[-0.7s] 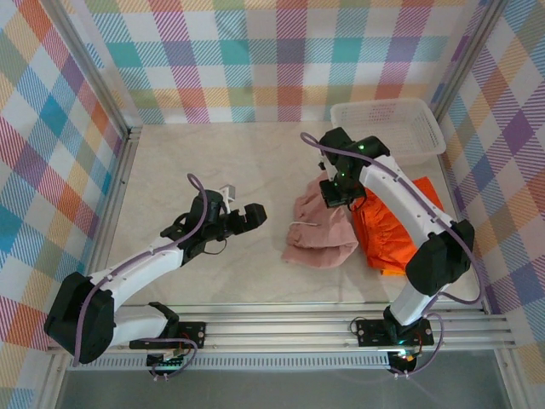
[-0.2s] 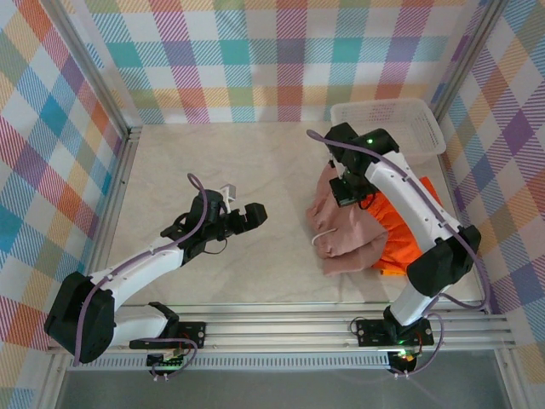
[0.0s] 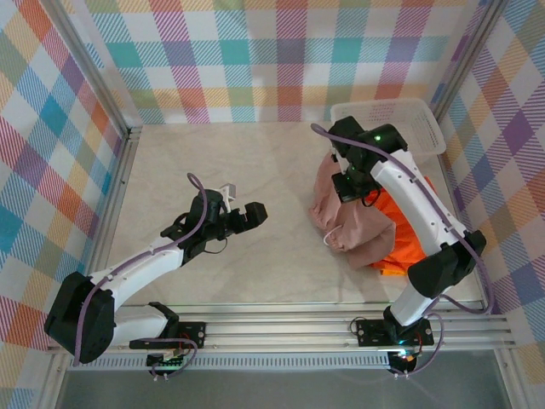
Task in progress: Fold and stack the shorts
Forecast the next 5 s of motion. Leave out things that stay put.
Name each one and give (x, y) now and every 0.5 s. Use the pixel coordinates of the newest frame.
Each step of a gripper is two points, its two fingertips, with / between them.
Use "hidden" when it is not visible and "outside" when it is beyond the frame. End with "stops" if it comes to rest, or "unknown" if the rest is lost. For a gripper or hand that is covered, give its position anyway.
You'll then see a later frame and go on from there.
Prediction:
pink drawstring shorts: (351, 215) (371, 199) (388, 198) (401, 213) (406, 218) stops
robot's left gripper: (243, 219)/(265, 211) (244, 220)/(265, 212) (245, 224)/(267, 215) (246, 225)/(267, 216) (247, 225)/(268, 216) (247, 224)/(268, 216) (245, 224)/(267, 215) (243, 220)/(265, 211) (237, 217)/(259, 209) (187, 200)/(218, 192) (155, 216)/(185, 206)
robot's right gripper: (351, 196)/(352, 195) (370, 180)/(371, 180) (402, 186)/(404, 185) (419, 191)/(420, 191) (437, 192)/(474, 188) (364, 184)/(383, 200) (359, 201)/(367, 222) (372, 157)/(382, 175) (361, 179)/(369, 200) (362, 166)/(381, 176) (359, 206)/(385, 206)

